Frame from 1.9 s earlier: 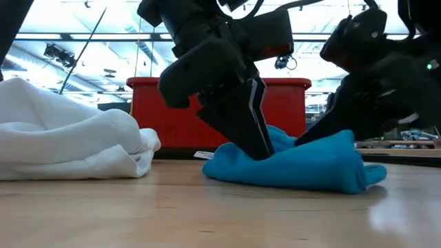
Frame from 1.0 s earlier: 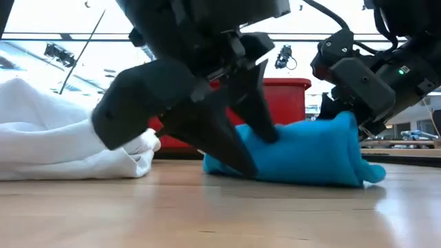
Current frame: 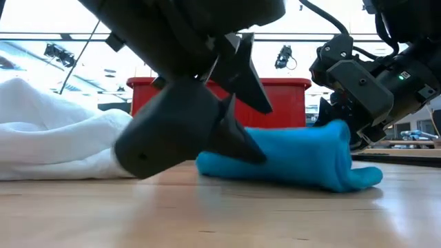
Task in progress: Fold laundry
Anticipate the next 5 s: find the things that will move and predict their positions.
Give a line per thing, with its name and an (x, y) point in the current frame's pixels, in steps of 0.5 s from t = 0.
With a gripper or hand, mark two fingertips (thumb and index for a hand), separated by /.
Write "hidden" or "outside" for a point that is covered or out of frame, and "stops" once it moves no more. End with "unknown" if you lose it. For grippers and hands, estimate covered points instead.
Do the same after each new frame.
turquoise garment: (288, 156) (288, 158) (288, 160) (281, 149) (242, 87) (169, 48) (107, 102) (95, 116) (84, 121) stops
robot's left gripper: (268, 106)/(263, 152) (268, 140)/(252, 186) (267, 148)/(250, 189) (259, 161)/(258, 164) (236, 68)/(236, 70) (170, 33)/(169, 34) (119, 80)/(118, 81) (98, 100)/(97, 101) (85, 108)/(65, 120) (127, 48)/(118, 51) (195, 35)/(191, 38)
robot's right gripper: (293, 163)/(294, 164) (292, 162)/(293, 163) (290, 160)/(292, 161) (292, 135)/(293, 137) (325, 65)/(325, 68) (327, 82)/(327, 85) (325, 81)/(325, 84) (324, 81)/(324, 84) (323, 82)/(323, 85) (320, 79)/(320, 82) (288, 84)/(289, 87)

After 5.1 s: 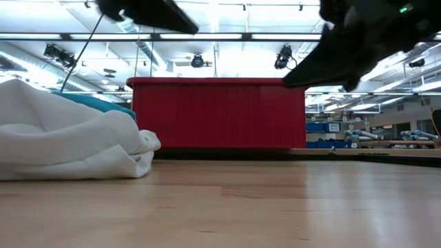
robot's left gripper: (198, 31)/(196, 33) (187, 24)/(190, 23) (166, 53)/(170, 54) (163, 67)/(166, 65) (160, 80)/(162, 77) stops
robot's right gripper: (283, 86)/(284, 88) (248, 34)/(249, 35) (234, 51)/(236, 53) (215, 54)/(219, 56) (224, 82)/(231, 84) (236, 123)/(250, 127) (251, 151)/(260, 153) (243, 115)/(243, 115) (236, 51)/(237, 51) (219, 90)/(227, 94) (217, 127)/(230, 131)

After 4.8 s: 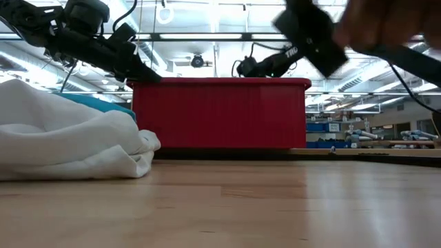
dark blue shorts: hidden hidden hidden hidden hidden hidden (234, 54) (247, 28) (308, 126) (320, 148) (320, 148)
human hand: (338, 34)/(358, 44) (348, 69)/(362, 149) (394, 174)/(327, 186) (370, 69)/(364, 79) (355, 7)/(386, 15) outside outside outside outside outside outside
robot's left gripper: (159, 81)/(162, 79) (160, 81)/(162, 79) (160, 80)/(162, 78) (160, 80)/(162, 78) (160, 80)/(162, 78) (160, 80)/(162, 78) (159, 82)/(161, 80) (156, 58)/(155, 52) (158, 33)/(154, 23) (159, 32)/(157, 23) (165, 32)/(160, 22)
robot's right gripper: (215, 114)/(229, 119) (218, 142)/(231, 147) (214, 150)/(219, 151) (218, 146)/(218, 146) (220, 96)/(220, 96) (218, 88)/(219, 88) (222, 5)/(222, 5) outside outside outside/(264, 8) (261, 11)/(257, 28)

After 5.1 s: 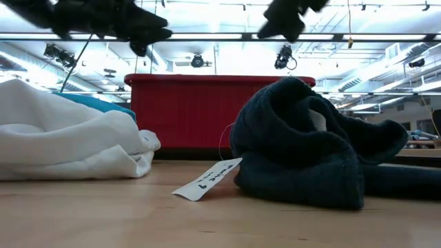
dark blue shorts: (320, 148) (313, 149) (291, 152) (269, 156) (266, 156) (265, 156) (265, 156) (266, 156) (267, 156) (268, 154) (269, 148)
robot's left gripper: (172, 33)/(167, 23) (185, 29)/(170, 14) (183, 86)/(164, 70) (195, 79)/(183, 62) (200, 108)/(196, 105) (220, 137)/(228, 146) (216, 152)/(224, 159) (192, 150)/(196, 161) (184, 132)/(182, 144) (181, 116)/(179, 130) (180, 116)/(178, 129)
robot's right gripper: (267, 20)/(260, 40) (319, 55)/(302, 70) (331, 120)/(313, 125) (261, 140)/(271, 141) (280, 110)/(284, 109) (284, 108)/(291, 106) (282, 106)/(291, 106) (282, 107)/(291, 107) (257, 147)/(262, 137) (274, 159)/(273, 137) (268, 152)/(268, 150)

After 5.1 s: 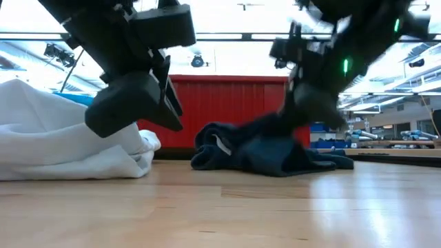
dark blue shorts: (269, 147) (276, 131) (275, 136) (274, 140) (278, 138) (281, 118) (261, 87) (238, 62) (244, 45) (254, 34) (254, 27)
robot's left gripper: (182, 113)/(182, 127) (188, 139)/(189, 152) (181, 141)/(178, 156) (179, 144)/(176, 158) (181, 145)/(178, 159) (187, 141)/(191, 153) (216, 77)/(224, 87) (234, 45)/(242, 55) (226, 14)/(238, 26) (225, 27)/(236, 41) (235, 29)/(241, 35)
robot's right gripper: (269, 133)/(269, 132) (271, 96)/(271, 96) (281, 113)/(280, 110) (281, 106)/(280, 105) (280, 99)/(280, 99) (274, 50)/(275, 51) outside outside outside outside outside

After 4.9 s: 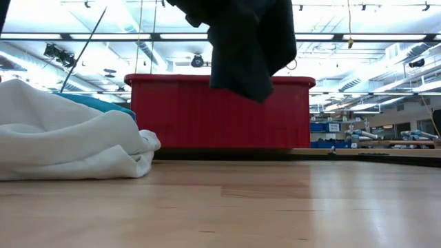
dark blue shorts: (254, 28) (256, 24) (275, 66) (282, 97) (280, 121) (279, 145) (276, 147) (274, 150) (272, 152) (271, 146) (266, 116)
robot's left gripper: (233, 28)/(243, 38) outside outside (168, 18)/(168, 18) (161, 90)/(161, 90) (160, 84)/(150, 89) (200, 95)/(183, 114) (249, 120)/(242, 138) (236, 130)/(232, 149) (231, 150)/(228, 159) (221, 26)/(221, 26)
robot's right gripper: outside outside outside outside (363, 57)/(361, 58) (336, 72)/(335, 73) (303, 83)/(304, 83) (302, 88)/(303, 89) (304, 97)/(305, 97) (299, 94)/(300, 94) (329, 25)/(329, 26)

